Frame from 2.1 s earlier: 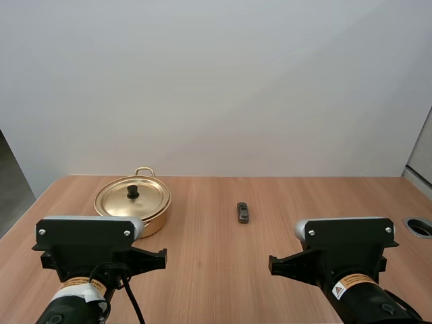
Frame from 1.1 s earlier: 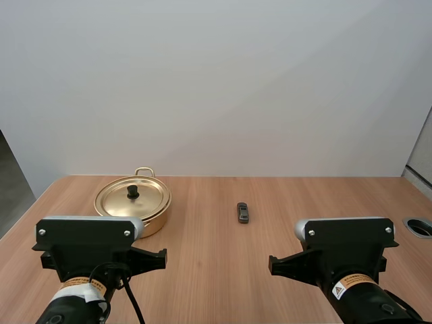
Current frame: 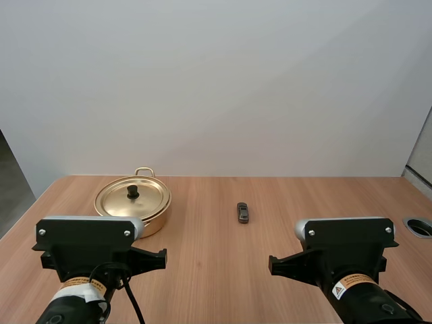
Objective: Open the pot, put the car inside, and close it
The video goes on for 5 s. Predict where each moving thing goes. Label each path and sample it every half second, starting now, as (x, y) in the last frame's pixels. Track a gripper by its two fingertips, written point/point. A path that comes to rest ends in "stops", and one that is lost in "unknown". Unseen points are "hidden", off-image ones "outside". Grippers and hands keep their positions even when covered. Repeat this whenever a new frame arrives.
gold lid with black knob: (132, 198) (132, 198) (132, 198) (132, 198) (132, 198) (132, 198) (132, 198) (132, 198) (132, 198) (132, 194) (130, 182)
robot's left gripper: (127, 229)/(127, 229) (125, 222)/(125, 222) (105, 137)/(105, 137) (82, 67)/(82, 67) (114, 146)/(114, 146) (96, 163)/(135, 169) (105, 158)/(141, 163) (118, 172)/(150, 177) (126, 183)/(155, 189) (127, 188)/(156, 194) (136, 186)/(146, 188)
robot's right gripper: (309, 239)/(309, 239) (307, 238)/(307, 238) (314, 186)/(314, 186) (320, 104)/(320, 104) (296, 99)/(296, 99) (252, 162)/(283, 157) (248, 169)/(278, 163) (249, 185)/(277, 178) (245, 181)/(273, 174) stops

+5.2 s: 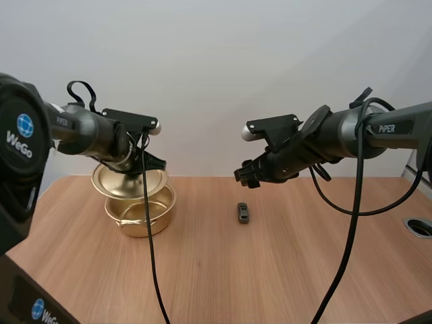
gold lid with black knob: (130, 178) (115, 155) (101, 133) (97, 125) (99, 127) (100, 127) (97, 132) (79, 149) (48, 167) (40, 166) (39, 166)
small dark toy car: (243, 213) (243, 213) (243, 213) (243, 213) (243, 213) (243, 213) (243, 205) (227, 189) (187, 181) (162, 184) (153, 201)
robot's left gripper: (134, 166)/(145, 169) (116, 117)/(130, 118) (91, 103)/(110, 104) (100, 108)/(118, 109) (101, 108)/(118, 109) (101, 108)/(119, 110) (101, 112)/(119, 114) (84, 120)/(106, 123) (41, 134)/(69, 140) (31, 133)/(60, 138) (31, 133)/(60, 138)
robot's right gripper: (245, 180)/(272, 174) (242, 198)/(268, 191) (239, 212)/(264, 204) (230, 206)/(253, 194) (230, 220)/(253, 208) (233, 225)/(255, 214) (240, 221)/(250, 215) (218, 186)/(228, 180) (171, 184)/(181, 176) (150, 188)/(159, 180) (143, 206)/(151, 197)

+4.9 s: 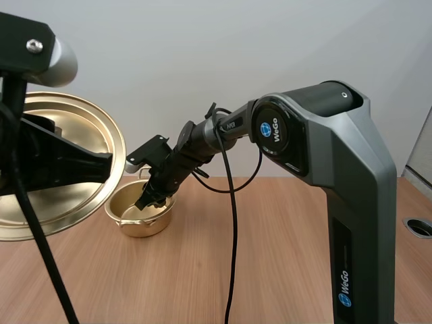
gold lid with black knob: (39, 166) (39, 166) (38, 166) (39, 166) (59, 164) (86, 167) (109, 175) (132, 183) (142, 188) (143, 192) (143, 194)
small dark toy car: (157, 198) (147, 203) (143, 206) (141, 207) (140, 207) hidden hidden hidden hidden hidden hidden
robot's left gripper: (31, 133)/(60, 138) (30, 133)/(59, 138) (30, 133)/(59, 138) (30, 133)/(59, 138) (33, 134)/(59, 140) (103, 139)/(119, 143) (123, 146)/(135, 149) (146, 174)/(156, 177) (147, 180)/(157, 183) (147, 183)/(157, 186) (139, 178)/(165, 189)
robot's right gripper: (145, 204)/(154, 196) (135, 210)/(144, 202) (135, 203)/(145, 193) (134, 189)/(153, 171) (170, 149)/(193, 138) (239, 123)/(266, 121) (263, 107)/(297, 108) (263, 118)/(299, 116) (263, 122)/(299, 119) stops

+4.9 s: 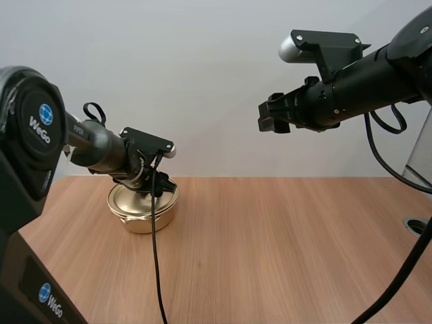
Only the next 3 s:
robot's left gripper: (139, 180)/(165, 189) (135, 146)/(163, 157) (120, 118)/(120, 119) (92, 61)/(92, 61) (97, 87)/(98, 87) (113, 174)/(113, 174) (125, 231)/(125, 231)
robot's right gripper: (262, 122)/(298, 120) (262, 122)/(298, 120) (287, 114)/(287, 114) (302, 147)/(302, 147) (311, 202)/(311, 202) (306, 217)/(306, 217) (307, 220)/(307, 220)

